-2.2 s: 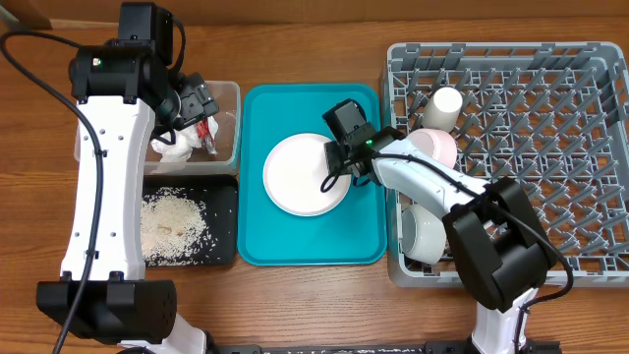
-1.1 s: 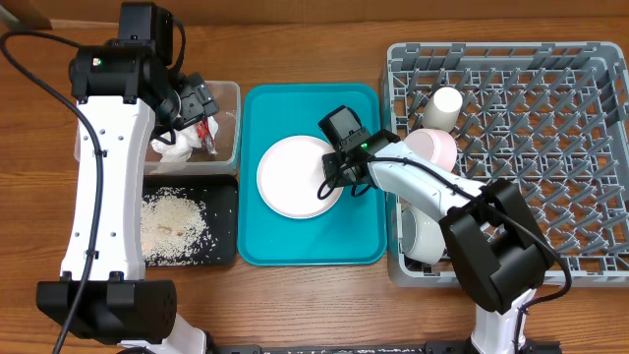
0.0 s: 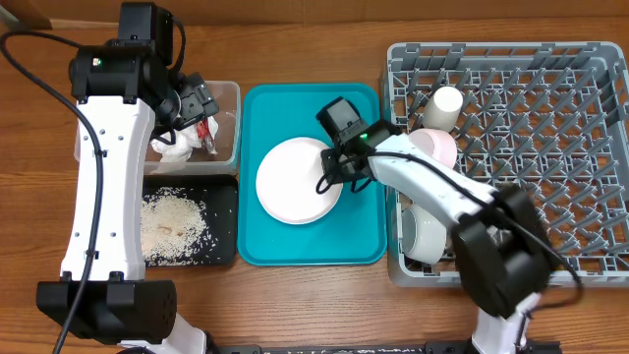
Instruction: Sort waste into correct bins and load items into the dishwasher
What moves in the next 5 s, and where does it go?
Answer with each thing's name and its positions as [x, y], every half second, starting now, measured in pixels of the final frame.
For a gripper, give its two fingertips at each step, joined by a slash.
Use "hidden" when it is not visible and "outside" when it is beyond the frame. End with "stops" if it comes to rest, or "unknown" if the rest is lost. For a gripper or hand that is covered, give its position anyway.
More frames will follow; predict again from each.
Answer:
pale pink plate: [299, 181] [381, 166] [464, 151] [510, 145] [507, 153] [509, 157] stops
robot's right gripper: [339, 167]/[339, 167] [476, 110]/[476, 110] [565, 130]/[565, 130] [545, 125]/[547, 125] [496, 117]/[556, 110] [451, 121]/[507, 114] [448, 121]/[503, 115] [454, 117]/[511, 111] [513, 113]/[590, 114] [568, 160]/outside [576, 217]/outside

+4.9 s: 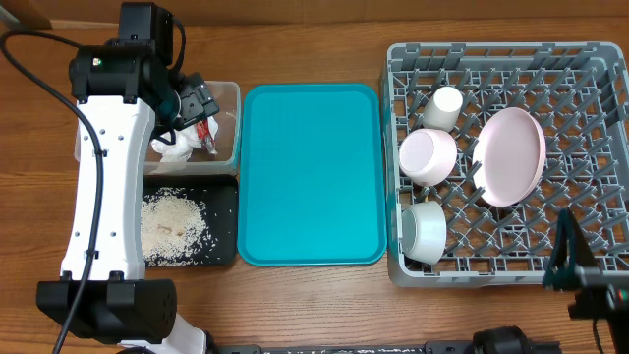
robot's left gripper: [152, 137]/[202, 110] [152, 137]/[202, 110] [152, 137]/[202, 110] [152, 137]/[202, 110] [152, 137]/[202, 110] [152, 137]/[202, 110] [152, 137]/[202, 110] [152, 137]/[202, 110] [135, 136]/[189, 104] [72, 222]/[134, 183] [125, 304]/[176, 274]
robot's right gripper: [571, 209]/outside [521, 213]/[597, 197] [474, 199]/[532, 181] [453, 198]/[504, 183] [435, 206]/[482, 196] stops

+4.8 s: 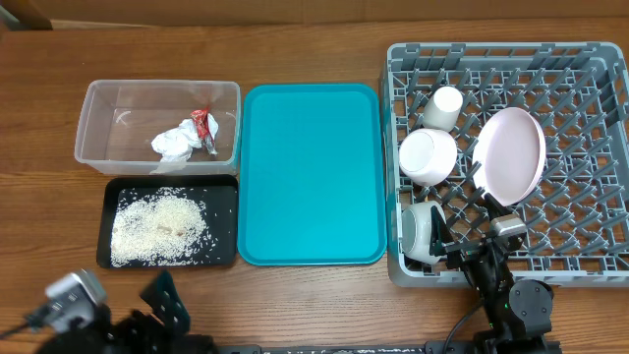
robot's left gripper: [109, 305]/[166, 271] [139, 229]/[184, 217] [179, 198]/[220, 197] [185, 208]/[234, 208] stops

